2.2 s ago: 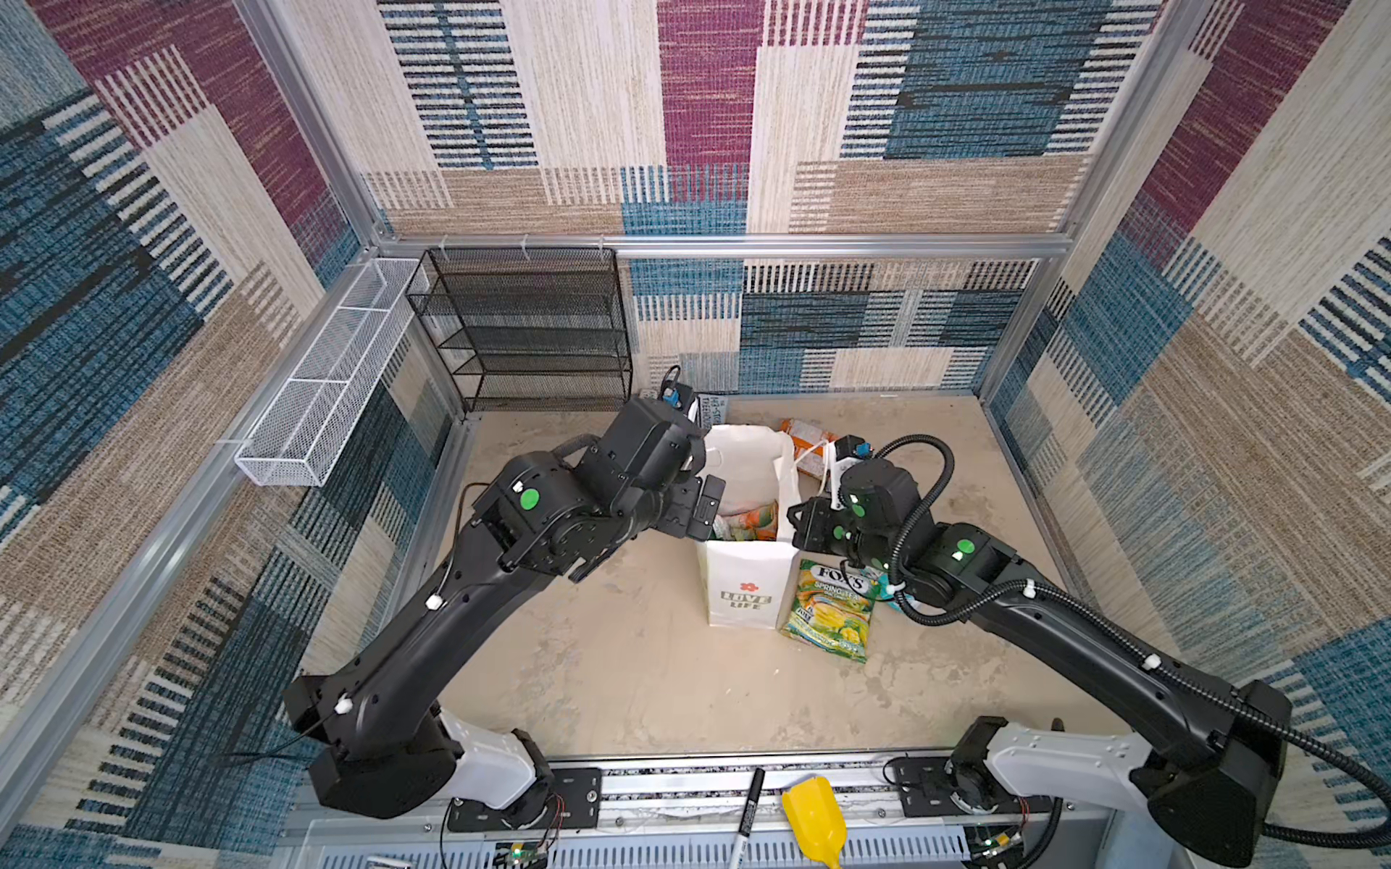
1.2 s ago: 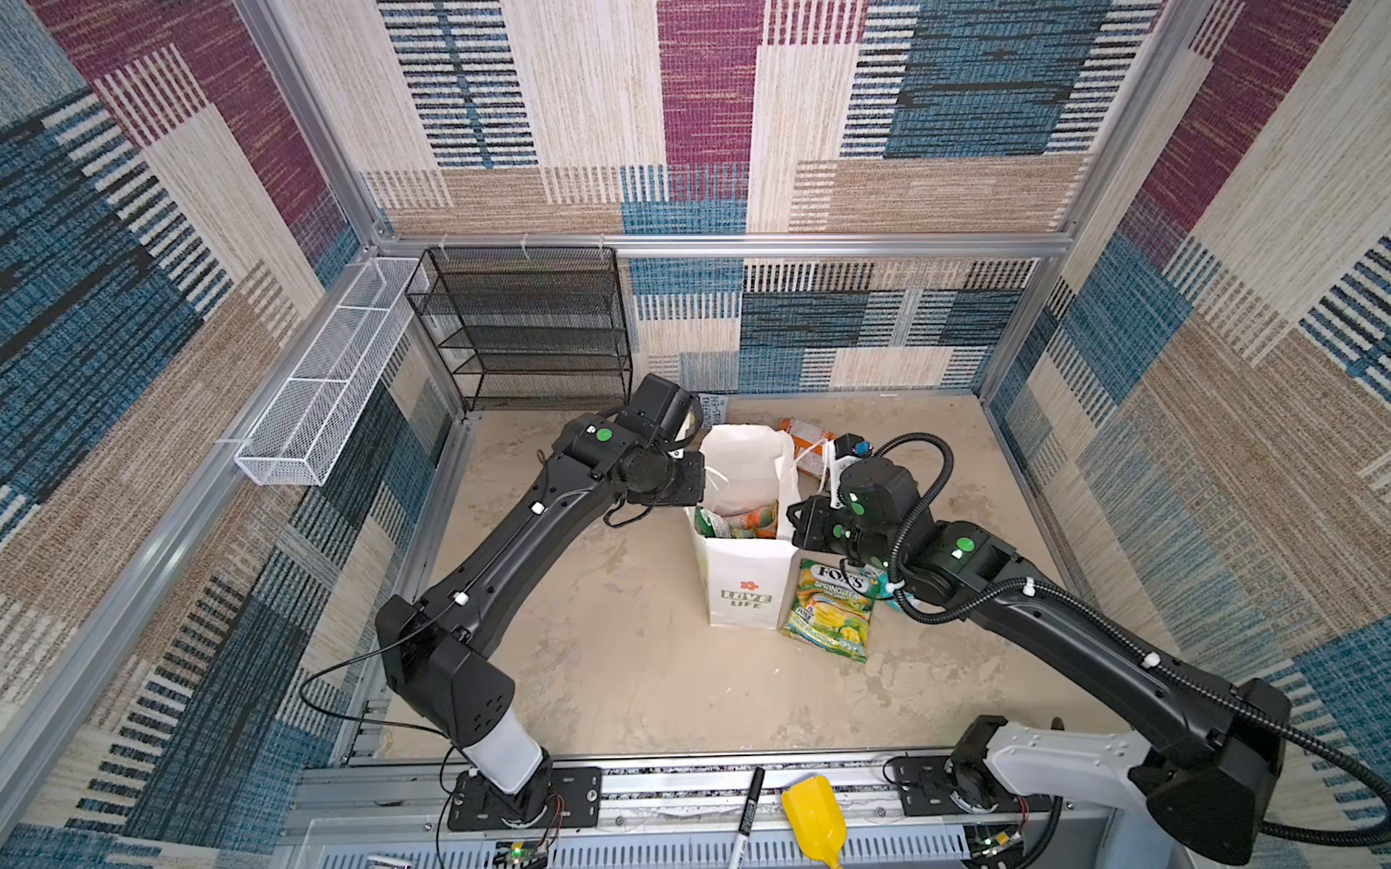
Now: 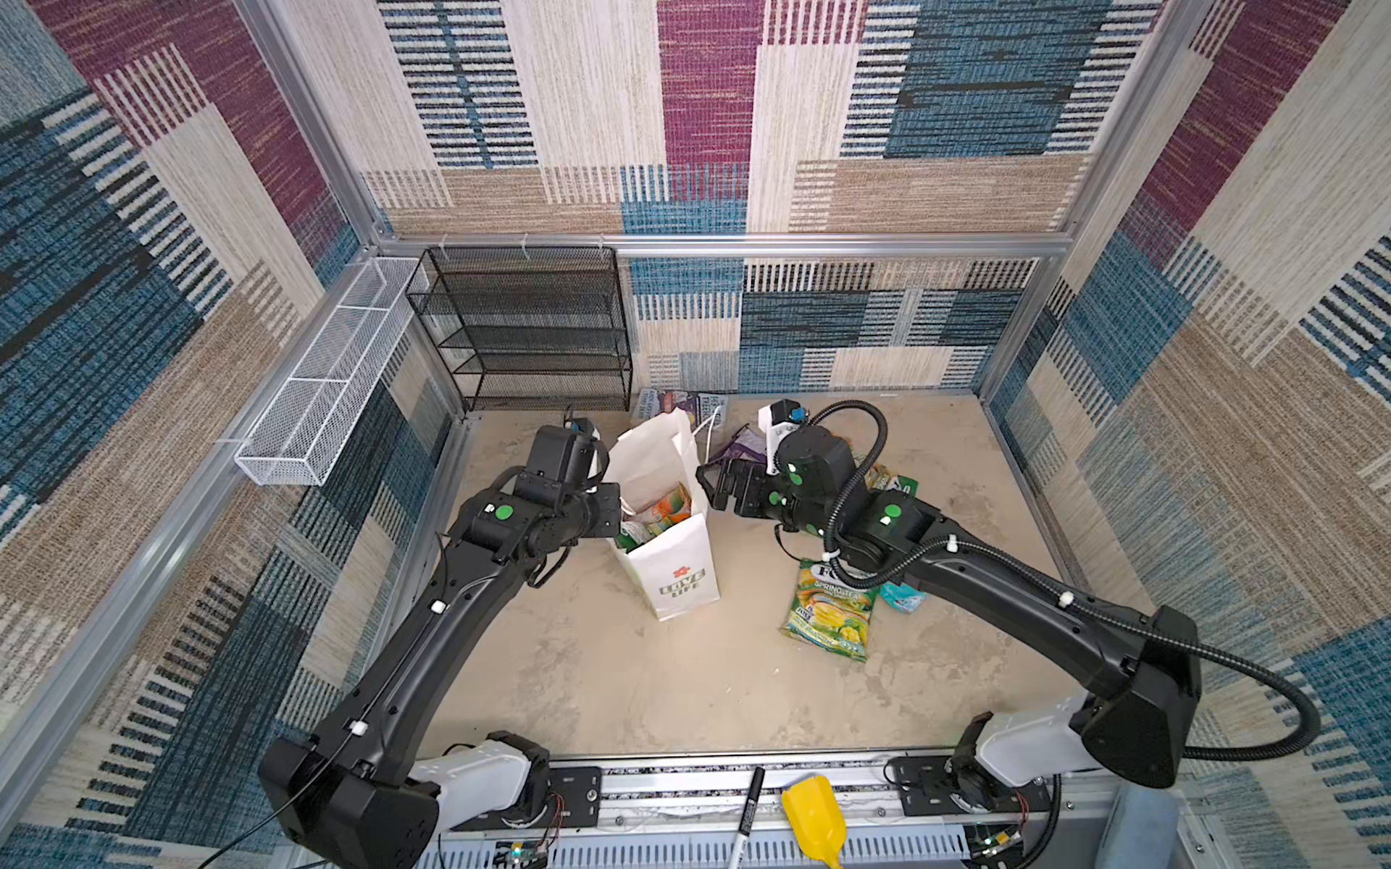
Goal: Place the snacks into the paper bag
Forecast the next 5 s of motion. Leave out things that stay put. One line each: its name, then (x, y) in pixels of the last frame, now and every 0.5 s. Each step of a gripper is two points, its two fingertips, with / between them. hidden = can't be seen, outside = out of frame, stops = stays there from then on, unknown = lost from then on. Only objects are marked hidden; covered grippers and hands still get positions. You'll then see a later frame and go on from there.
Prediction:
green-yellow Fox's candy packet: (830, 608) (830, 608) (830, 608) (830, 608) (828, 606) (830, 586) (833, 524) (785, 438) (691, 426) (656, 462) (649, 501)
robot's right gripper: (699, 471)/(747, 478) (815, 477)/(868, 489) (839, 582)/(890, 603) (842, 607)/(881, 630) (839, 606)/(862, 619) (841, 602)/(847, 605) (845, 538)/(849, 540) (814, 431)/(817, 432) (701, 397)/(704, 397) (670, 461)/(674, 460) (641, 482)/(648, 480)

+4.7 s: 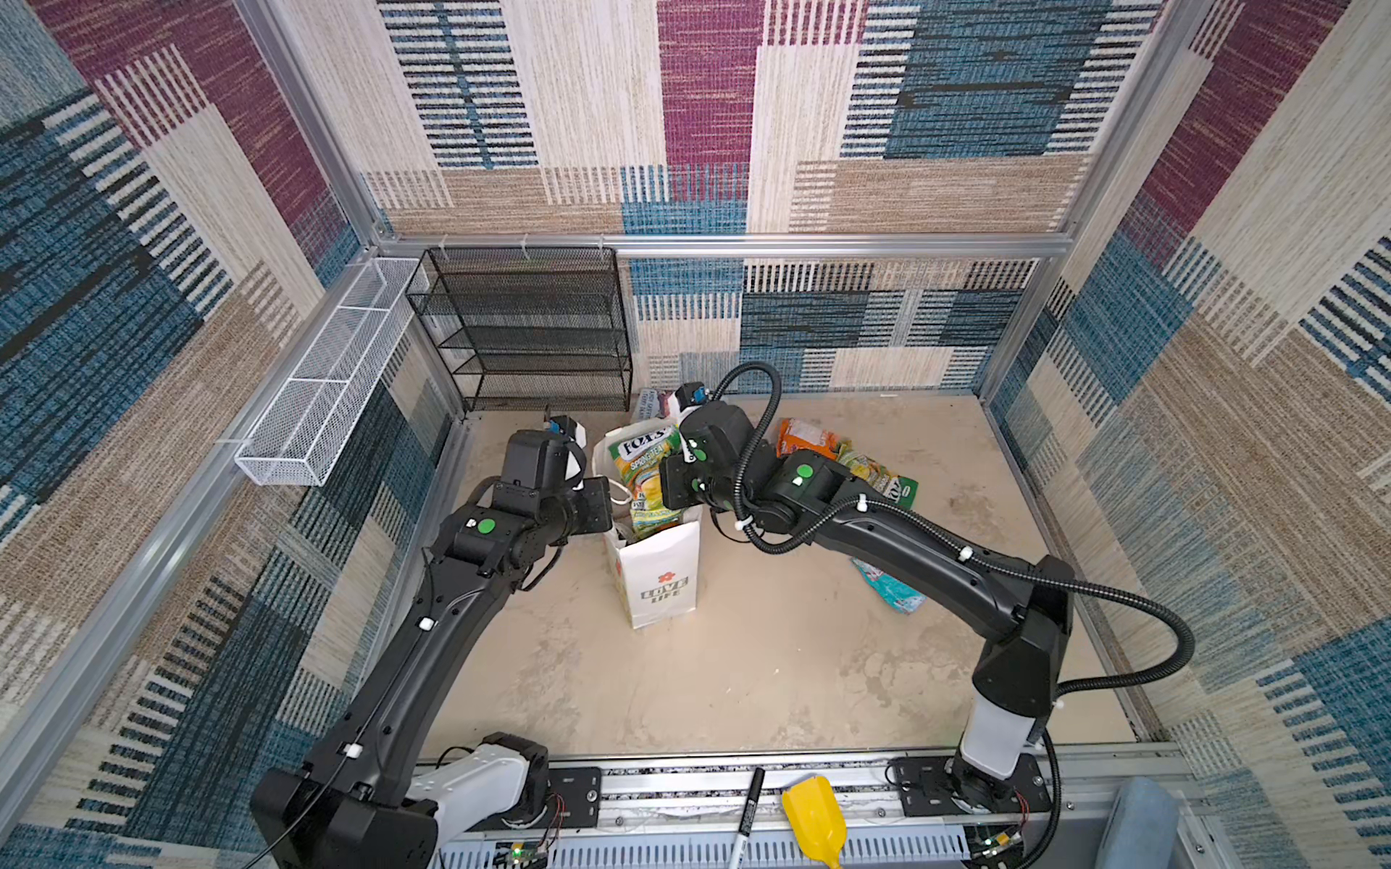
green-yellow Fox's candy packet: (650, 480) (648, 515) stops
teal snack packet: (900, 565) (900, 565) (900, 565) (900, 565) (900, 565) (900, 565) (900, 565) (900, 564) (900, 563) (908, 526) (855, 455)
robot's right gripper: (661, 468)/(666, 467) (629, 478)/(649, 473) (648, 452)/(709, 437) (822, 462)/(881, 471) (898, 545)/(942, 581) (921, 558)/(952, 594) (923, 557)/(947, 584) (919, 562)/(938, 583) (918, 568)/(924, 575) (922, 535)/(927, 540) (886, 453)/(890, 455)

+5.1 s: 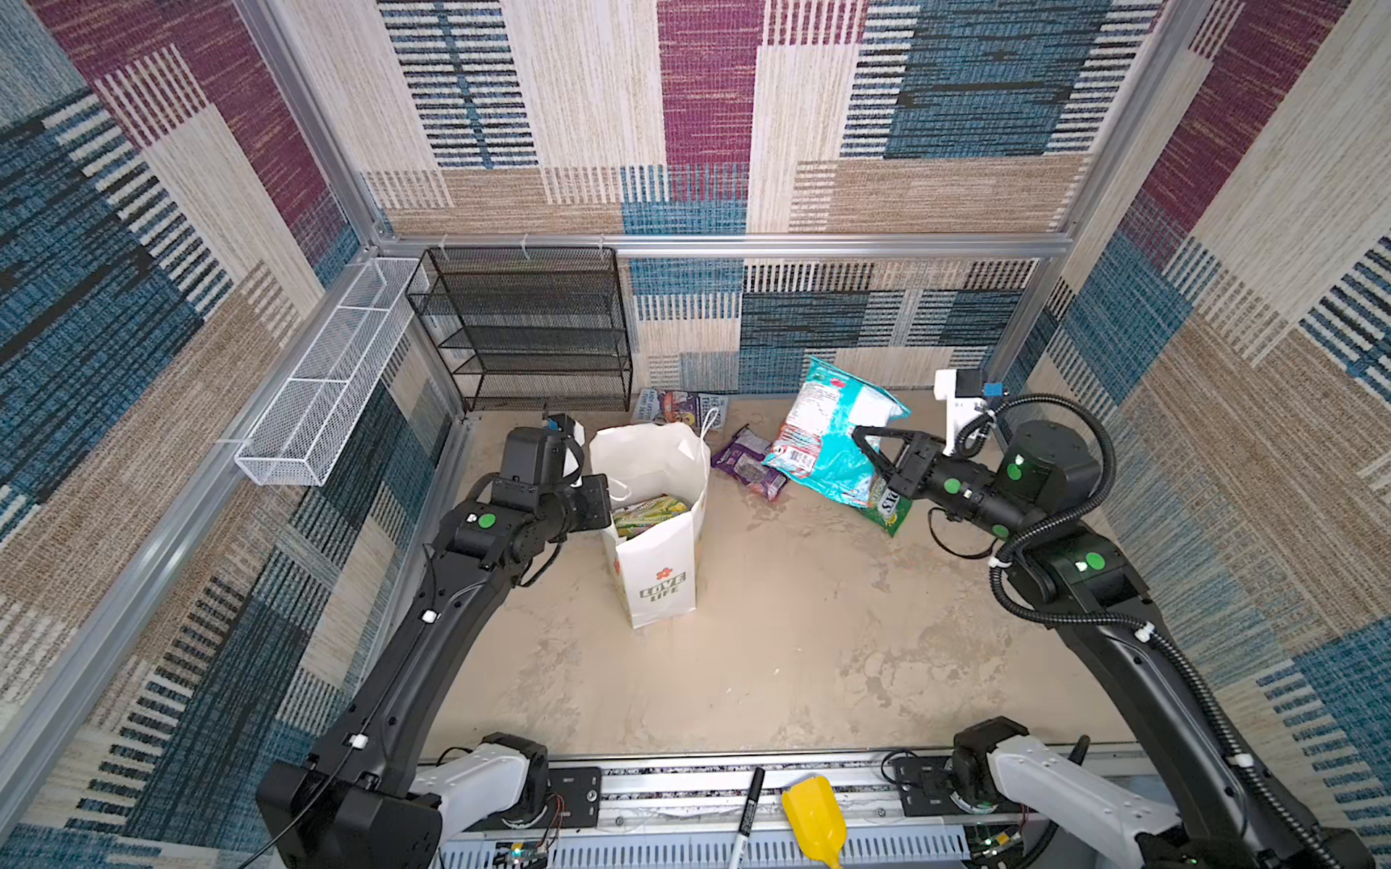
teal snack packet: (835, 434) (704, 398) (652, 439) (648, 476) (645, 482) (643, 491) (642, 503) (646, 508) (650, 514) (654, 519) (658, 525)
robot's left gripper: (603, 495)/(605, 495) (603, 495)/(605, 495) (601, 495)/(603, 495) (599, 497)/(601, 497) (598, 497)/(601, 496) (597, 496)/(600, 496) (597, 497)/(600, 496) (596, 496)/(599, 496) (595, 498)/(597, 498) (576, 492)/(601, 489) (564, 491)/(599, 486)
robot's right gripper: (857, 431)/(861, 432) (720, 389)/(726, 388) (656, 425)/(664, 423) (656, 465)/(663, 462) (649, 468)/(657, 465) (649, 485)/(657, 482) (631, 488)/(661, 477) (653, 437)/(718, 419) (695, 441)/(741, 435) (712, 447)/(714, 446) (724, 459)/(725, 459)

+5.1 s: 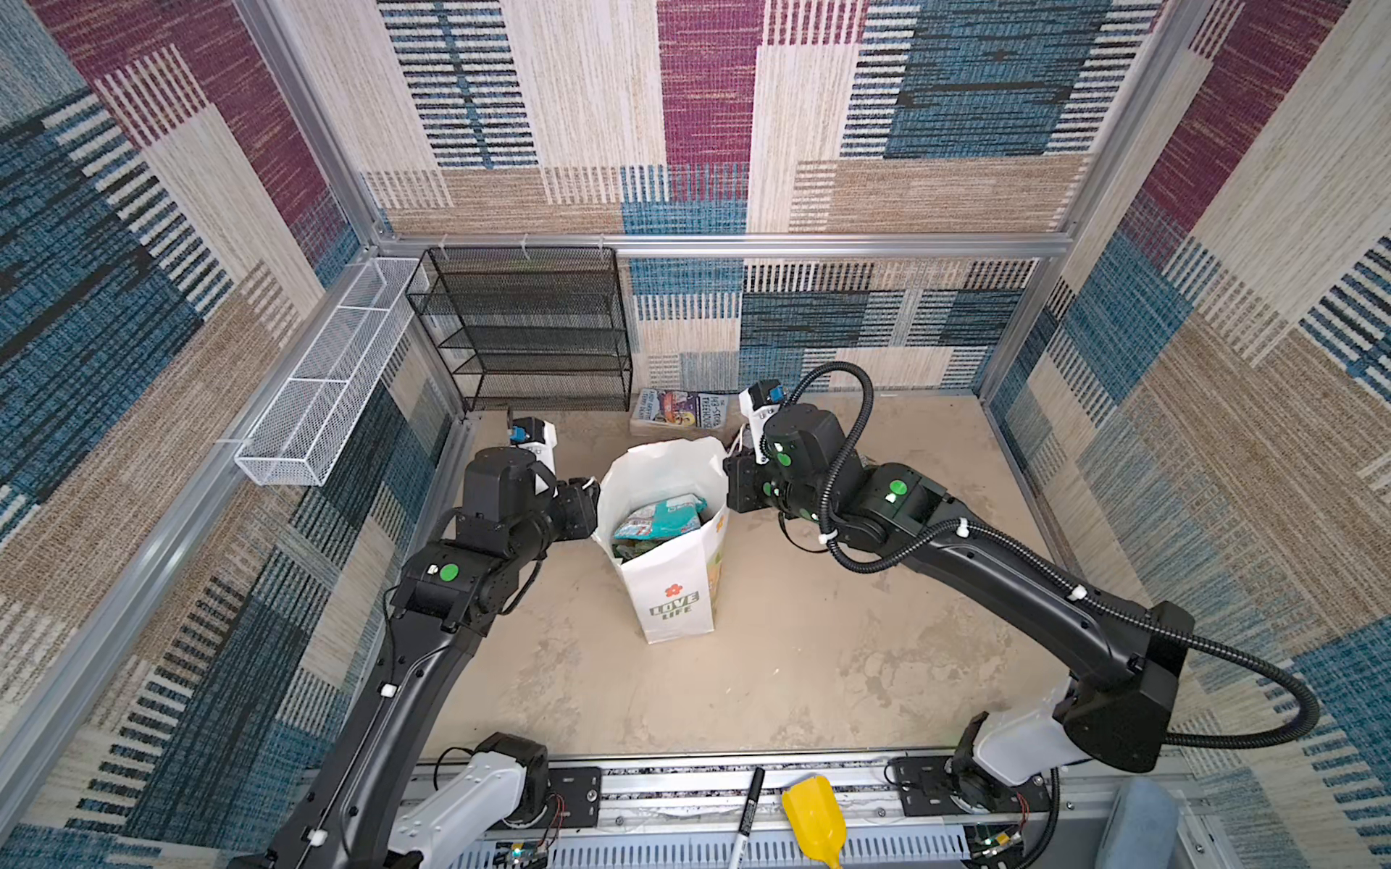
green-yellow Fox's candy packet: hidden hidden hidden (872, 489) (872, 489) (872, 490) (871, 492) (869, 497) (857, 481) (818, 418) (771, 394)
robot's left gripper: (566, 490)/(598, 486) (608, 440)/(610, 439) (619, 457)/(621, 457) (606, 453)/(608, 452) (591, 454)/(593, 453) stops
robot's right gripper: (725, 464)/(726, 463) (709, 417)/(711, 417) (724, 474)/(726, 474) (722, 453)/(778, 444) (843, 400)/(902, 418) (864, 432)/(912, 459) (839, 452)/(885, 472) (839, 474)/(871, 484) (853, 472)/(857, 473) (837, 415)/(841, 417) (747, 373)/(751, 373)

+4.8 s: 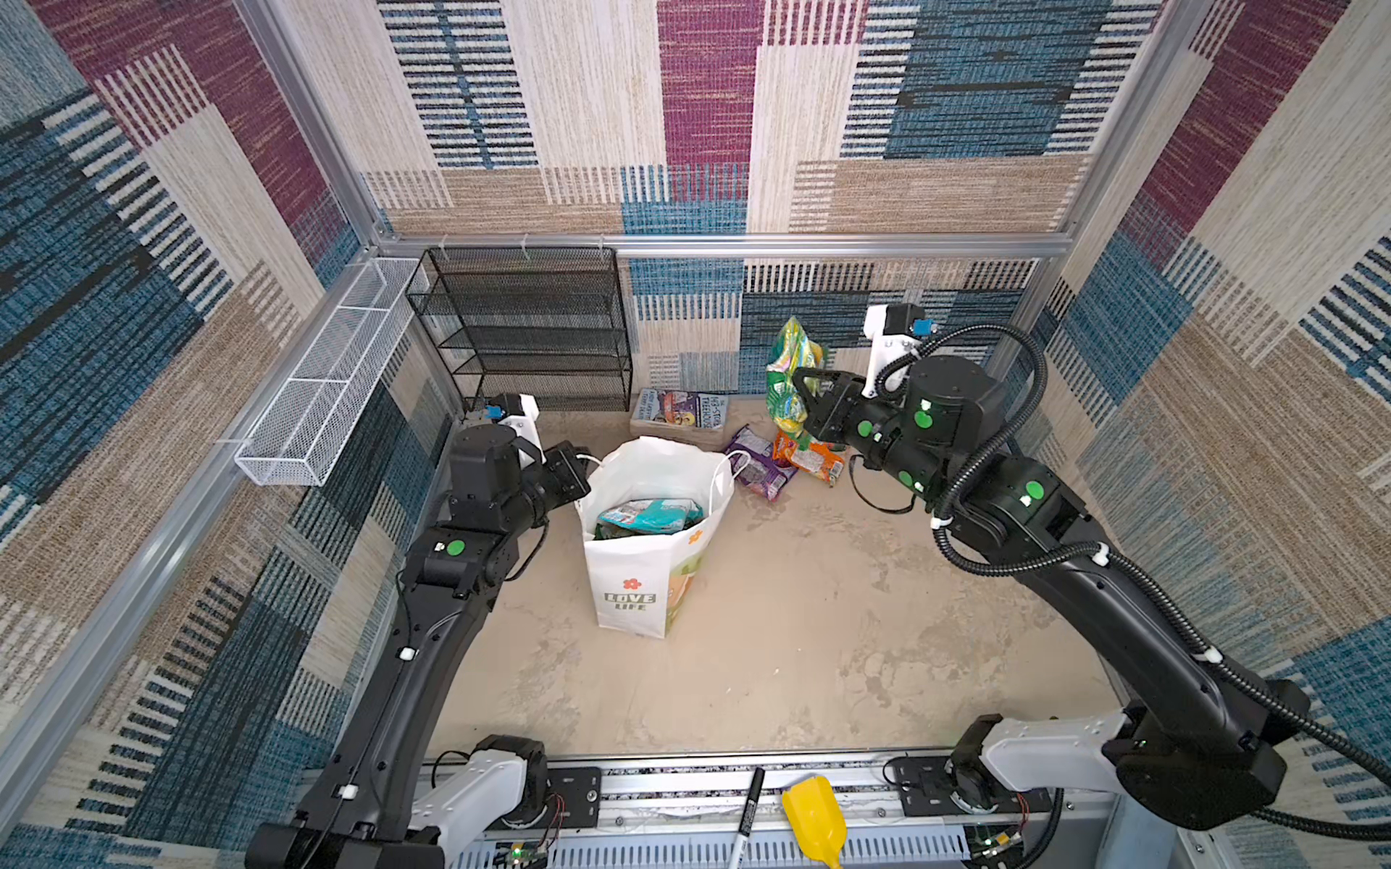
white paper bag: (650, 532) (650, 532) (650, 532) (649, 532) (649, 532) (648, 532) (648, 532) (648, 532) (651, 535) (667, 547) (695, 557)
green-yellow Fox's candy packet: (796, 380) (735, 415) (674, 449) (649, 472) (646, 488) (644, 504) (647, 512) (650, 514) (653, 517) (671, 530) (699, 533)
robot's left gripper: (586, 452)/(588, 451) (586, 452)/(588, 451) (587, 452)/(588, 451) (587, 452)/(588, 451) (586, 452)/(588, 451) (585, 451)/(587, 451) (584, 451)/(586, 450) (584, 451)/(586, 451) (584, 452)/(586, 451) (597, 452)/(599, 452) (639, 448)/(640, 448)
robot's right gripper: (795, 374)/(799, 375) (683, 403)/(688, 403) (652, 444)/(656, 444) (644, 464)/(649, 465) (650, 489)/(655, 490) (618, 494)/(657, 501) (594, 454)/(654, 448) (689, 475)/(749, 468) (678, 453)/(702, 452) (710, 452)/(712, 452) (750, 456)/(752, 455)

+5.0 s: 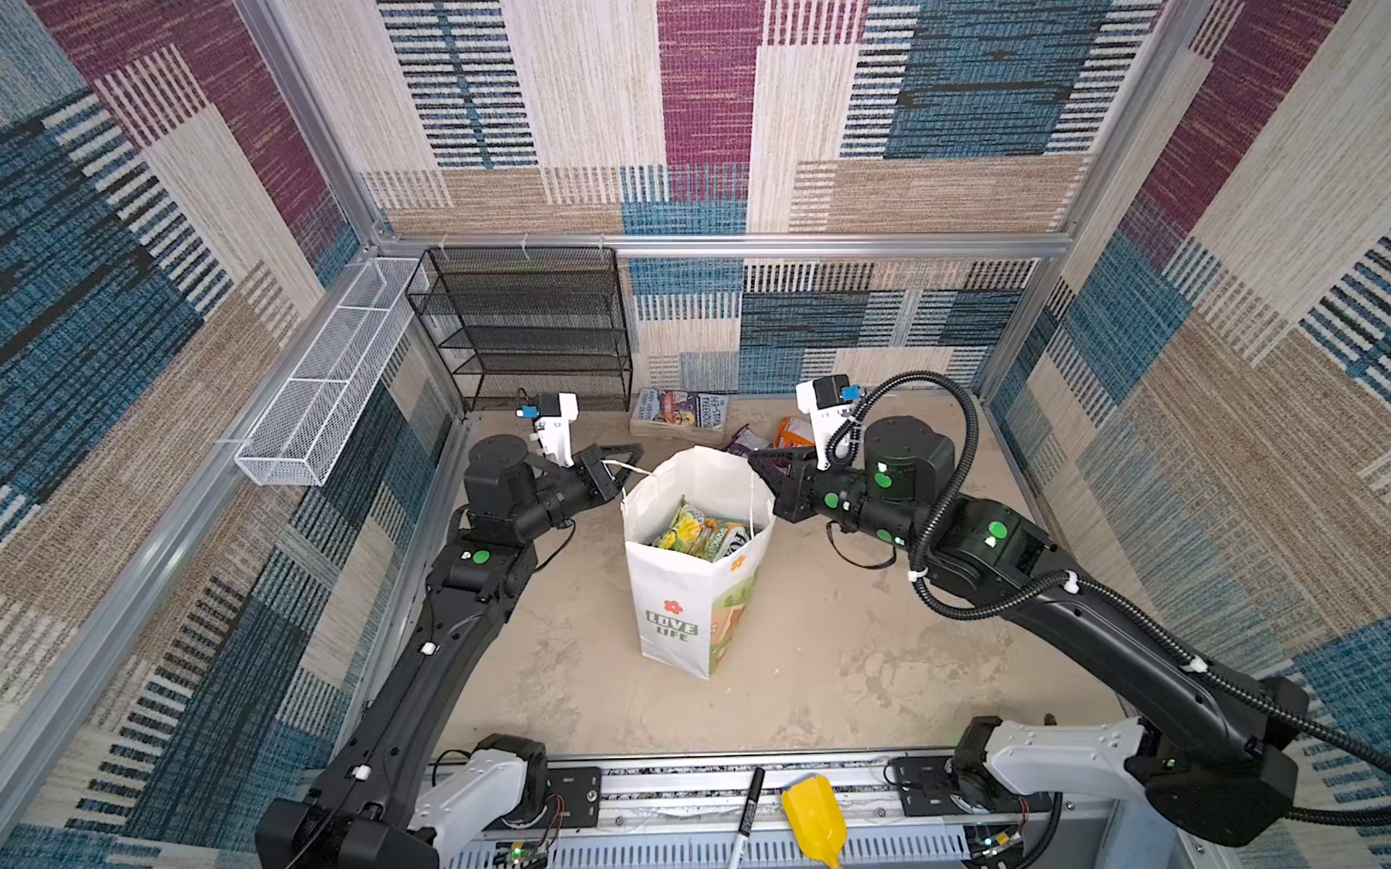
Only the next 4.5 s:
white paper bag: (695, 558) (682, 532) (672, 532) stops
green-yellow Fox's candy packet: (700, 534) (687, 519) (676, 517) stops
orange snack packet: (811, 452) (811, 452) (811, 452) (811, 452) (810, 452) (806, 450) (814, 431) (839, 375) (755, 388) (692, 441)
robot's left gripper: (639, 448)/(640, 447) (636, 445)/(637, 444) (618, 450)/(619, 449) (615, 451)/(617, 450) (607, 449)/(608, 448) stops
robot's right gripper: (750, 456)/(752, 455) (732, 478)/(769, 472) (808, 427)/(860, 431) (860, 394)/(910, 419) (835, 449)/(864, 475) (820, 453)/(835, 468) (830, 452)/(831, 453) (865, 380)/(866, 382) (782, 374)/(784, 375) (704, 450)/(707, 451)

